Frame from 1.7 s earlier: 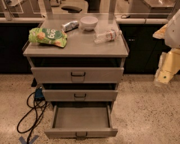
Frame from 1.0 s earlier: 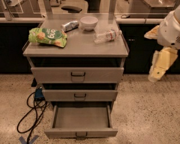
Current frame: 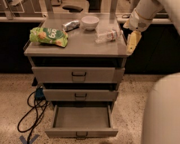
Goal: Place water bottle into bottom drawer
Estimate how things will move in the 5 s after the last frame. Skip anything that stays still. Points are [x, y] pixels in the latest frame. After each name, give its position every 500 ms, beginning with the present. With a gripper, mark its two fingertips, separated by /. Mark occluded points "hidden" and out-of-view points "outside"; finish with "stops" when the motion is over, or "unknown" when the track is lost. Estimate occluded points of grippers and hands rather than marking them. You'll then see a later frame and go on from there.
robot gripper with yellow fingers: [128, 54]/[123, 26] [117, 47]/[116, 25] [114, 45]/[113, 24] [112, 45]/[112, 24] [108, 43]/[109, 22] [107, 45]/[108, 22] [104, 47]/[105, 22] [101, 47]/[102, 22] [100, 47]/[101, 21] [100, 44]/[100, 19] [96, 45]/[98, 20]

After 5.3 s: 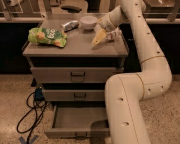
clear plastic water bottle: [107, 36] [107, 36] [107, 36] [107, 36] [107, 37] [107, 37] [107, 38] [107, 35] [108, 27] [107, 23] [106, 25]
robot gripper with yellow fingers: [93, 45]/[97, 22] [93, 45]/[99, 22] [94, 42]/[102, 22] [95, 45]/[102, 25] [96, 49]/[102, 29] [95, 48]/[100, 31] [95, 46]/[97, 37] [94, 43]/[96, 34] [93, 34]/[95, 25] [91, 32]/[93, 22] [90, 34]/[92, 24]

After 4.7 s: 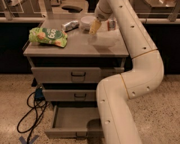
clear plastic water bottle: [107, 25] [106, 26] [104, 23] [100, 19] [96, 15] [106, 12] [116, 8] [138, 3] [156, 3] [159, 7] [161, 12]
robot gripper with yellow fingers: [91, 34]/[93, 24] [90, 34]/[92, 24] [87, 32]/[89, 22] [83, 29]/[85, 19] [80, 26]/[82, 16] [87, 22]/[89, 11] [94, 17]/[96, 6] [113, 9]/[115, 1] [128, 7]/[131, 1] [131, 12]/[133, 2] [133, 16]/[136, 5]

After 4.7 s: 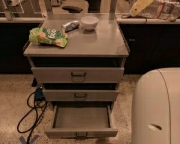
clear plastic water bottle: [160, 8] [162, 13] [164, 19] [168, 21] [175, 19] [171, 27] [162, 47] [151, 68] [147, 73] [135, 91] [120, 112]
robot gripper with yellow fingers: [131, 14]/[134, 3] [134, 17]/[137, 6] [136, 21]/[140, 10] [141, 22]/[145, 11] [151, 19]/[155, 8] [149, 27]/[152, 17] [140, 42]/[143, 33] [128, 59]/[132, 52] [124, 63]/[127, 56] [115, 82]/[118, 76] [100, 105]/[104, 99]

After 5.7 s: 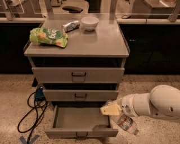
clear plastic water bottle: [121, 118] [115, 114] [104, 107] [104, 107] [100, 111] [92, 119] [87, 123] [88, 114] [88, 107] [84, 108] [83, 107]
robot gripper with yellow fingers: [101, 111]/[105, 105] [97, 107]/[102, 101] [88, 100]/[93, 95] [89, 99]/[94, 95] [85, 104]/[90, 99] [79, 113]/[83, 108] [74, 118]/[79, 113] [76, 110]/[81, 105] [77, 104]/[81, 98] [73, 106]/[77, 100] [70, 104]/[75, 98]

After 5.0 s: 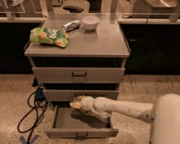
clear plastic water bottle: [83, 107] [83, 105] [85, 106] [87, 110] [87, 113] [90, 117] [90, 117] [91, 116] stops
robot gripper with yellow fingers: [70, 104]/[75, 98] [70, 102]/[75, 96] [73, 103]/[78, 98] [75, 106]/[79, 100] [75, 109]/[80, 104] [78, 112]/[83, 107] [78, 111]/[83, 107] [80, 110]/[84, 106] stops

